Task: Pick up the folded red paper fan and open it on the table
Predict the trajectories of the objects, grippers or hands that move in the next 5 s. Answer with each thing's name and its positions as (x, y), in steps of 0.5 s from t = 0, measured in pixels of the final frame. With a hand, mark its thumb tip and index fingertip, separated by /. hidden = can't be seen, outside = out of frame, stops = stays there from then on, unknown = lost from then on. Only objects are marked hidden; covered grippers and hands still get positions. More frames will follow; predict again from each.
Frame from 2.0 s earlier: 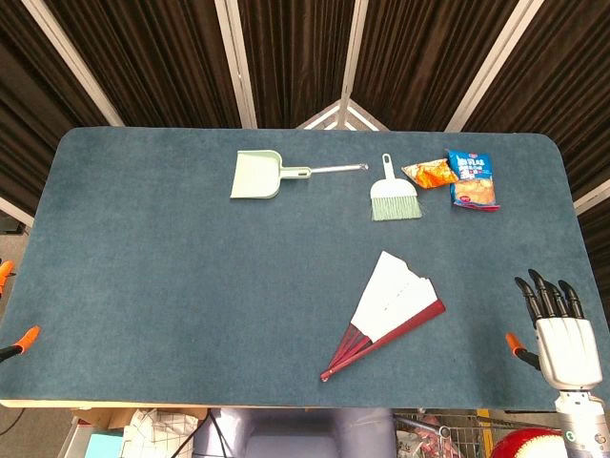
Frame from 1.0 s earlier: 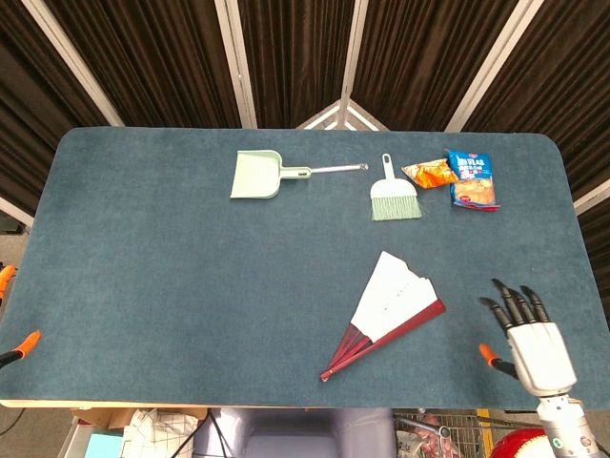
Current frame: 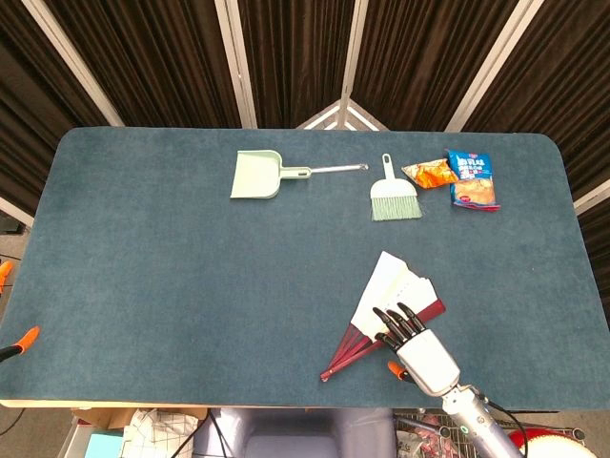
red and white paper fan: (388, 309) (388, 309) (388, 309) (388, 311) (389, 316) (389, 320) (388, 321) (376, 316) (343, 296) (295, 297) (223, 335)
left robot hand: (38, 327)/(10, 262) (40, 326)/(15, 261) (42, 326)/(17, 260) (43, 325)/(18, 260) (44, 325)/(19, 260) (44, 325)/(19, 260) (43, 326)/(18, 261) (43, 325)/(18, 260) (46, 323)/(21, 258) (64, 323)/(45, 261) (95, 330)/(87, 274)
right robot hand: (389, 363)/(376, 336) (386, 358)/(373, 331) (385, 356)/(373, 331) (382, 355)/(372, 334) (380, 355)/(370, 336) (376, 355)/(367, 338) (375, 355)/(365, 337) (361, 345)/(351, 325) (329, 315)/(318, 295) (280, 312)/(269, 291) (211, 353)/(193, 331)

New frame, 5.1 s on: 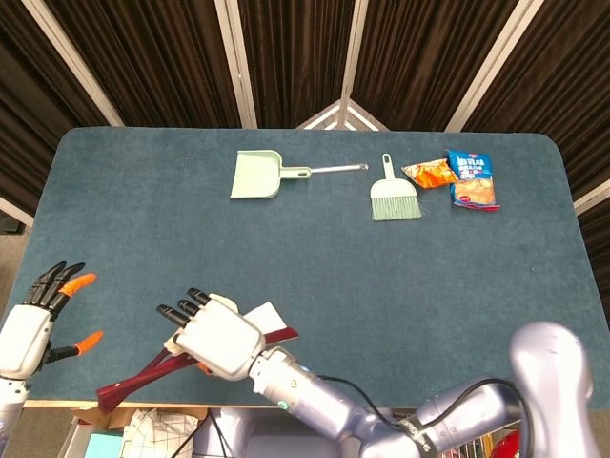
red and white paper fan: (208, 344) (191, 350) (189, 357) (189, 359) (197, 352) (205, 343) (212, 325) (225, 302) (239, 270) (258, 253) (264, 255)
left robot hand: (102, 332)/(95, 277) (146, 349)/(150, 305) (158, 355)/(172, 314) (168, 351)/(183, 309) (172, 347)/(181, 315) (172, 341)/(178, 321) (164, 331)/(166, 315) (150, 316)/(148, 302) (129, 301)/(125, 289) (127, 295)/(124, 283) (131, 296)/(129, 283)
right robot hand: (196, 363)/(177, 342) (181, 370)/(160, 347) (178, 377)/(157, 355) (178, 379)/(156, 358) (189, 373)/(170, 353) (202, 363)/(188, 344) (221, 349)/(203, 326) (256, 322)/(238, 296) (290, 298)/(276, 271) (318, 289)/(308, 260) (332, 288)/(324, 258)

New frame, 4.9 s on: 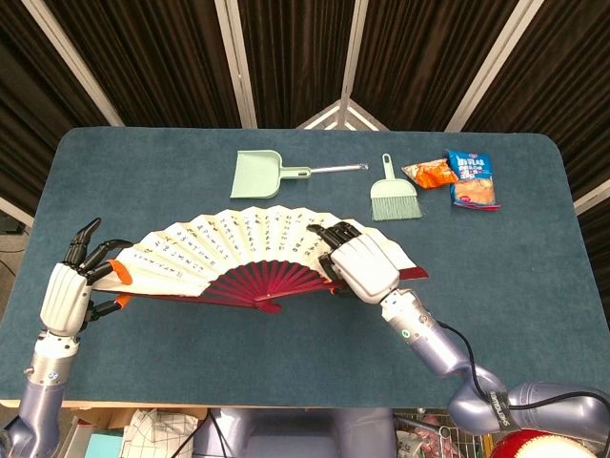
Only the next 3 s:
red and white paper fan: (262, 256) (270, 250) (291, 269) (313, 269) (315, 274) stops
left robot hand: (131, 297)/(129, 283) (131, 295)/(130, 280) (136, 274)/(137, 258) (132, 275)/(133, 254) (120, 277)/(121, 253) (82, 289)/(84, 260) (49, 298)/(50, 266)
right robot hand: (330, 289)/(321, 260) (343, 282)/(335, 254) (356, 289)/(333, 247) (378, 285)/(347, 233) (402, 277)/(376, 225) (432, 283)/(411, 230) (480, 306)/(475, 251)

